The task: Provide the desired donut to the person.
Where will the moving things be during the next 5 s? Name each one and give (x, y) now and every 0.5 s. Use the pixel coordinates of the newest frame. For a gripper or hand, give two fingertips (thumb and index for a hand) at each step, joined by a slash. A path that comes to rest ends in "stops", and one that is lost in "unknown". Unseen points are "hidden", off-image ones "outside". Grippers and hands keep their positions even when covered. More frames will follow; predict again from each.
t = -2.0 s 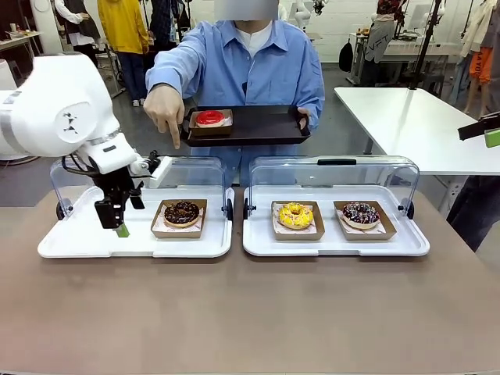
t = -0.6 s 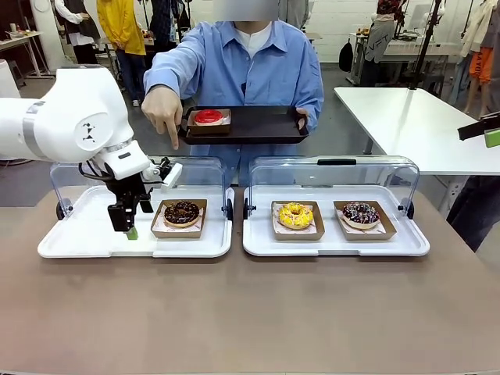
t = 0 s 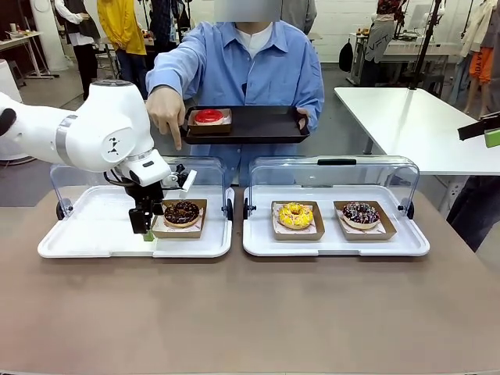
chocolate donut in brown paper box: (180, 218) (180, 218) (180, 218) (181, 217) (182, 217) (182, 217) (182, 217) (181, 218) (172, 226) (169, 209) (170, 175)
hand on the left: (181, 123)/(179, 148) (182, 124)/(180, 149) (183, 125)/(180, 150) (181, 124)/(179, 149) (178, 122)/(177, 144) (172, 121)/(177, 132) (187, 117)/(183, 130) (193, 114)/(186, 129) stops
robot's left gripper: (149, 239)/(160, 216) (155, 241)/(164, 218) (154, 241)/(163, 218) (157, 245)/(165, 222) (158, 247)/(165, 229) (162, 240)/(164, 235) (163, 236)/(164, 232) (164, 233)/(164, 233) (151, 238)/(151, 238) (142, 225)/(142, 225) (139, 188)/(139, 188)

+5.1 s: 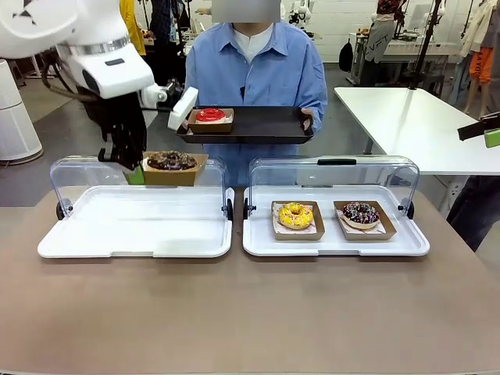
chocolate donut in brown paper box: (170, 167) (171, 165) (172, 162) (173, 160) (198, 149) (222, 138) (246, 127) (256, 125) (252, 127) (252, 131) (252, 135)
black serving tray: (245, 125) (242, 131) (239, 136) (235, 142) (234, 142) stops
red donut in brown paper box: (211, 120) (205, 125) (200, 130) (195, 135) (193, 135) stops
hand on the left: (190, 112)/(185, 127) (184, 115)/(178, 131) (177, 117)/(171, 135) (171, 120)/(163, 139) stops
hand on the right: (302, 109)/(305, 127) (302, 114)/(306, 133) (302, 118)/(307, 139) (302, 123)/(308, 145) (302, 122)/(307, 145) stops
robot's left gripper: (140, 180)/(140, 180) (146, 173)/(146, 172) (144, 171)/(144, 171) (144, 171)/(144, 171) (144, 171)/(144, 171) (162, 151)/(162, 150) (220, 138)/(220, 138) (240, 134)/(240, 134) (237, 133)/(237, 133) (237, 144)/(237, 144) (237, 151)/(240, 134)

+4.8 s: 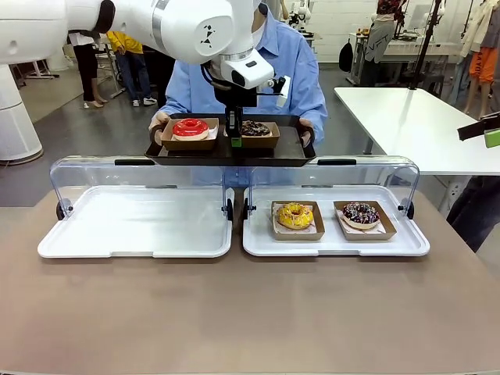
chocolate donut in brown paper box: (252, 134) (252, 136) (252, 134) (251, 135) (249, 133) (247, 127) (268, 116) (305, 103) (335, 92) (353, 89) (374, 95)
black serving tray: (230, 140) (231, 140) (230, 138) (229, 139) (228, 137) (227, 131) (251, 122) (291, 110) (327, 101) (353, 98) (379, 103)
red donut in brown paper box: (191, 134) (191, 134) (191, 132) (189, 133) (187, 131) (187, 126) (215, 118) (262, 109) (310, 102) (351, 102) (384, 108)
hand on the left: (168, 119)/(159, 140) (169, 119)/(160, 140) (168, 117)/(159, 138) (166, 119)/(158, 138) (165, 118)/(157, 137) (164, 113)/(157, 132) (190, 109)/(188, 126) (233, 105)/(241, 120) (283, 104)/(295, 115) (336, 110)/(338, 116) (379, 119)/(370, 123)
hand on the right: (300, 120)/(305, 143) (300, 120)/(305, 142) (298, 118)/(304, 141) (296, 118)/(301, 141) (295, 117)/(299, 138) (293, 112)/(298, 133) (304, 102)/(310, 119) (325, 89)/(331, 101) (336, 80)/(344, 88) (336, 80)/(344, 86) (351, 86)/(354, 92)
robot's left gripper: (237, 146)/(238, 144) (239, 147)/(240, 138) (238, 148)/(241, 128) (238, 147)/(241, 123) (210, 161)/(219, 139) (129, 177)/(148, 147) (93, 182)/(109, 149) (94, 183)/(110, 151) (94, 183)/(110, 151) (91, 177)/(107, 145) (38, 152)/(64, 128)

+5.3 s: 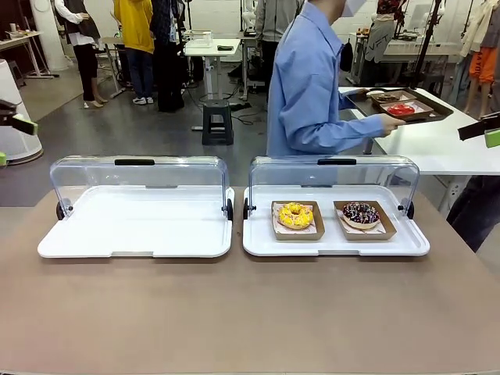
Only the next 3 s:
chocolate donut in brown paper box: (391, 98) (399, 108) (408, 118) (415, 126) stops
black serving tray: (396, 106) (405, 116) (413, 126) (420, 134) stops
red donut in brown paper box: (406, 112) (415, 122) (424, 132) (430, 141) stops
hand on the left: (405, 123)/(395, 127) (414, 133)/(410, 139) (424, 143)/(426, 150) (432, 151)/(438, 159) stops
hand on the right: (366, 91)/(363, 98) (375, 100)/(372, 106) (385, 109)/(380, 114) (393, 116)/(387, 121) stops
robot's left gripper: (6, 160)/(35, 132) outside/(8, 139) outside/(12, 138) stops

